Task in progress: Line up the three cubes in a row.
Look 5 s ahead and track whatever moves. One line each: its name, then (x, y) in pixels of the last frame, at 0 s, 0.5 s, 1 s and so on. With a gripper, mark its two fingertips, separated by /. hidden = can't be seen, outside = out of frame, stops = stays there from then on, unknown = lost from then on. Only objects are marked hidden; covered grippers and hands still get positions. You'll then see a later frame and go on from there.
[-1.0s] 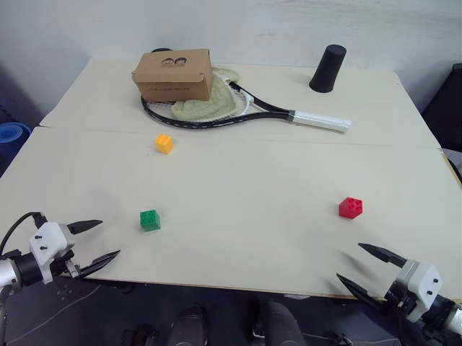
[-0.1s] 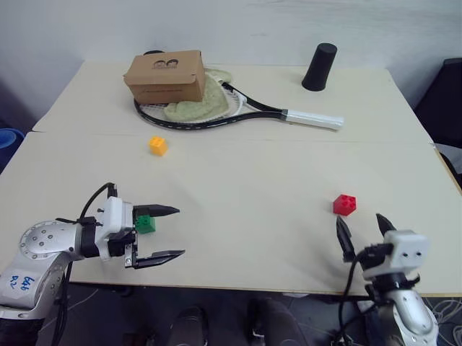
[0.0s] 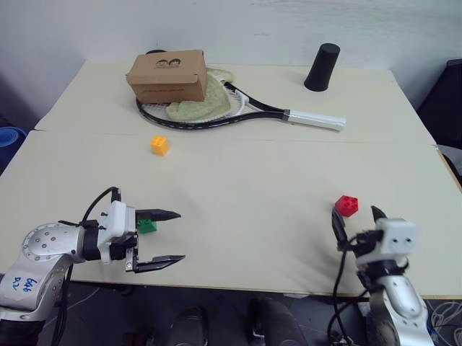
red cube: (346, 206) (345, 203) (302, 213) (288, 219) (287, 220) (287, 220) (287, 220) (293, 221) (289, 220) (289, 220) (284, 219)
green cube: (146, 222) (144, 223) (145, 222) (143, 223) (142, 223) (142, 223) (143, 222) (186, 222) (243, 215) (241, 217) (238, 217)
left gripper: (181, 216)/(186, 256) (179, 218)/(184, 258) (177, 215)/(184, 254) (172, 220)/(180, 258) (90, 235)/(106, 266) (104, 212)/(118, 242) (137, 211)/(143, 230) (185, 212)/(187, 230) (245, 205)/(244, 221) (238, 206)/(237, 228) (135, 186)/(151, 214)
right gripper: (371, 205)/(334, 206) (360, 199)/(335, 197) (297, 204)/(293, 218) (275, 207)/(277, 229) (292, 189)/(293, 225) (289, 198)/(290, 241) (294, 202)/(295, 246) (332, 212)/(329, 255) (329, 205)/(320, 250) (320, 203)/(310, 245) (312, 185)/(299, 226)

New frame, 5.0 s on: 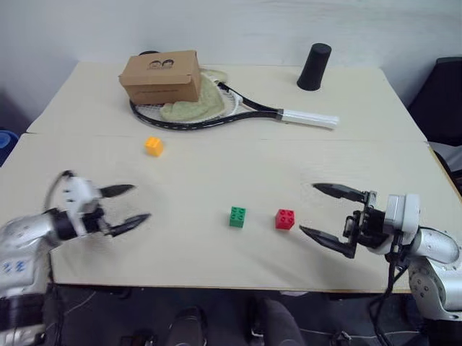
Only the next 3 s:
yellow cube: (154, 146) (166, 143) (158, 145) (159, 143) (169, 155) (188, 210) (188, 212)
left gripper: (135, 186)/(151, 214) (74, 167)/(108, 172) (139, 133)/(164, 139) (151, 141)/(167, 147) (164, 149)/(171, 160) (188, 200)/(187, 216) (188, 202)/(187, 218)
right gripper: (312, 185)/(299, 226) (296, 174)/(281, 213) (300, 169)/(282, 205) (309, 180)/(290, 216) (314, 184)/(295, 219) (318, 196)/(305, 234) (322, 198)/(308, 236)

